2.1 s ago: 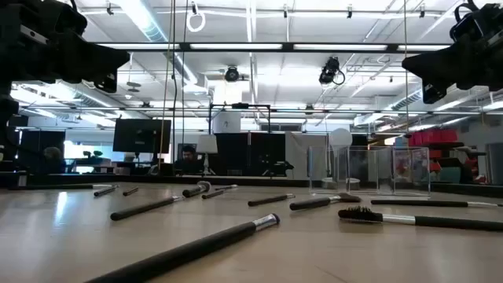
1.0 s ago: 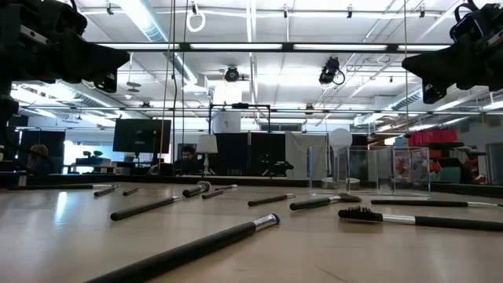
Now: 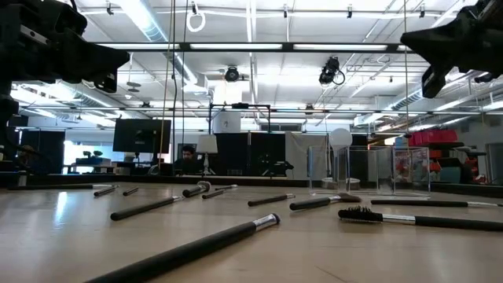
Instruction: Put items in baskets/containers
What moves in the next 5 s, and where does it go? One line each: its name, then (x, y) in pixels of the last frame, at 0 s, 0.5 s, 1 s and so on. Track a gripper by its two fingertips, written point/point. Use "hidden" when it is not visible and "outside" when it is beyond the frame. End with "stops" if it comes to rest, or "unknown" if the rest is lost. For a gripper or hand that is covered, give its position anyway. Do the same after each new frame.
large makeup brush with brown angled bristles: (325, 202) (325, 202) (325, 202) (324, 202) (321, 202) (320, 203) (326, 203) (325, 202) (328, 200) (318, 117) hidden
small black eyeshadow brush: (271, 200) (271, 200) (271, 200) (271, 200) (271, 200) (271, 200) (275, 200) (274, 200) (254, 200) (246, 201) (253, 202)
robot's left gripper: (129, 58)/(127, 56) (129, 57)/(127, 55) (129, 57)/(127, 55) (129, 59)/(127, 57) (129, 62)/(127, 60) (129, 64)/(127, 62) (129, 64)/(127, 62) (129, 64)/(127, 62) (129, 64)/(127, 62) (131, 38)/(128, 37) (172, 46)/(160, 41)
robot's right gripper: (403, 38)/(401, 40) (389, 59)/(388, 61) (355, 92)/(355, 103) (326, 162)/(348, 174) (315, 186)/(340, 193) (306, 201)/(328, 204) (305, 208)/(315, 205) (317, 219)/(325, 216) (326, 218)/(327, 218) (300, 110)/(300, 111) outside

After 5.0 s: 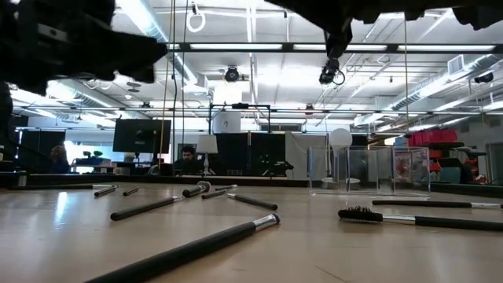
large makeup brush with brown angled bristles: hidden hidden hidden hidden (417, 237) (417, 237) (417, 237) (417, 237) (421, 237) (414, 181) hidden
long black brush with short flat bristles: (187, 252) (187, 252) (179, 251) (169, 251) (159, 251) (105, 248) (94, 244) (101, 246) stops
robot's left gripper: (172, 46)/(160, 41) outside outside outside (277, 32)/(277, 31) (268, 60)/(267, 60) (330, 88)/(310, 77) (432, 220)/(430, 232) outside (409, 178)/(410, 179) (446, 15)/(451, 11)
robot's right gripper: outside outside outside (291, 33)/(288, 52) (327, 80)/(325, 93) (355, 71)/(347, 86) outside/(476, 7) outside outside outside outside

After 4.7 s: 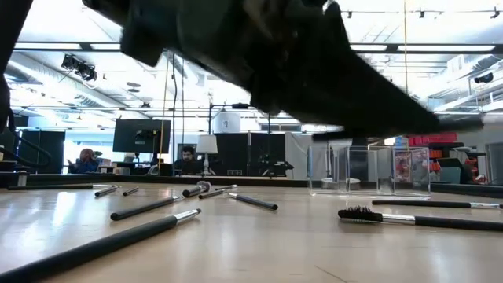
large makeup brush with brown angled bristles: (413, 128) hidden hidden hidden hidden (382, 43) (378, 88) (374, 132) (372, 159) stops
robot's left gripper: (427, 116)/(429, 115) outside outside outside (382, 45)/(428, 21) (378, 43)/(425, 14) (381, 41)/(426, 11) (381, 41)/(426, 11) (385, 40)/(433, 6) (329, 38)/(363, 12) (178, 113)/(198, 109)
robot's right gripper: outside outside outside outside outside (384, 17)/(384, 18) (359, 105)/(360, 105) (357, 132)/(359, 133) (362, 130)/(372, 136) (359, 37)/(361, 51) outside/(443, 4)

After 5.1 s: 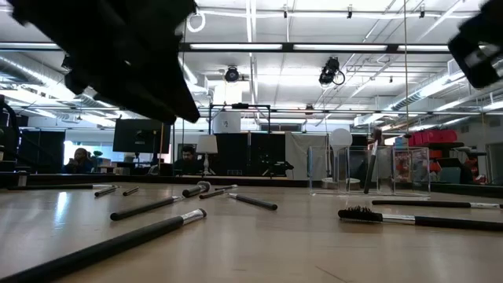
large round powder brush: (196, 189) (196, 189) (192, 189) (183, 177) (206, 136) (280, 70) (297, 59) (312, 164) (312, 204) (302, 208) (296, 208)
black spoolie brush: (423, 220) (423, 220) (423, 220) (423, 220) (423, 220) (423, 220) (423, 220) (423, 220) (438, 219) stops
robot's left gripper: (177, 122)/(199, 120) (176, 157)/(202, 163) (176, 195)/(196, 194) (167, 197)/(171, 198) (199, 139)/(203, 138) (281, 63)/(285, 60) (287, 64)/(293, 61) (292, 80)/(307, 71) (296, 117)/(303, 113) (314, 191)/(346, 198) (306, 176)/(332, 181)
robot's right gripper: (485, 18)/(465, 34) outside/(484, 41) outside/(490, 25) outside/(490, 27) (463, 35)/(449, 49) (322, 63)/(326, 94) (315, 47)/(318, 63) (316, 48)/(316, 49) (344, 41)/(344, 47) outside outside

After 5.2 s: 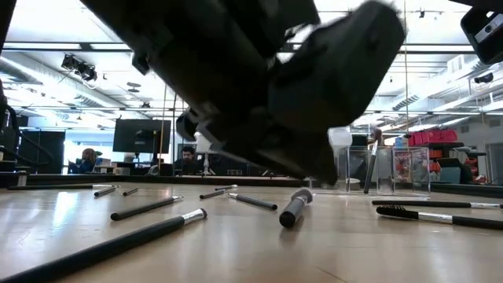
large round powder brush: (296, 208) (299, 208) (275, 147) (379, 33) (374, 28) (356, 62) (336, 105) (321, 152) (321, 156) (330, 160) (330, 160)
small black eyeshadow brush: (253, 202) (260, 201) (273, 200) (277, 200) stops
robot's left gripper: (301, 175)/(329, 179) (288, 222)/(306, 228) (294, 150)/(301, 150) (375, 32)/(385, 28) (379, 22)/(393, 16) (248, 127)/(278, 136) (188, 134)/(207, 143) (235, 116)/(244, 120) (241, 97)/(245, 98) (178, 101)/(180, 103) (169, 142)/(171, 142)
robot's right gripper: outside outside (470, 45)/(452, 62) (399, 30)/(377, 73) outside/(393, 15) outside (331, 97)/(332, 97) (315, 132)/(317, 134) (313, 118)/(322, 126) (325, 21)/(324, 41) (373, 35)/(359, 55)

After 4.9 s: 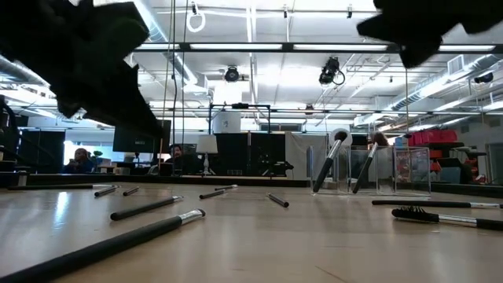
slim black brush with long silver ferrule: (226, 188) (226, 188) (226, 188) (227, 188) (226, 188) (219, 187) (203, 168) (237, 99) (257, 57) stops
thin black detail brush: (213, 194) (213, 194) (213, 194) (213, 194) (213, 194) (211, 195) (204, 197) stops
robot's left gripper: (164, 134)/(165, 134) (204, 159)/(221, 160) (222, 178)/(238, 177) (221, 200)/(224, 201) (220, 205)/(221, 205) (221, 201)/(222, 201) (198, 174)/(198, 173) (244, 100)/(244, 99) (258, 55)/(258, 53) stops
robot's right gripper: (374, 8)/(359, 32) (337, 56)/(331, 70) (338, 49)/(332, 64) (338, 49)/(331, 65) (359, 41)/(348, 60) (369, 38)/(357, 61) (352, 47)/(344, 66) (312, 91)/(314, 106) (291, 31)/(296, 55) (289, 36)/(290, 44) (289, 33)/(289, 34)

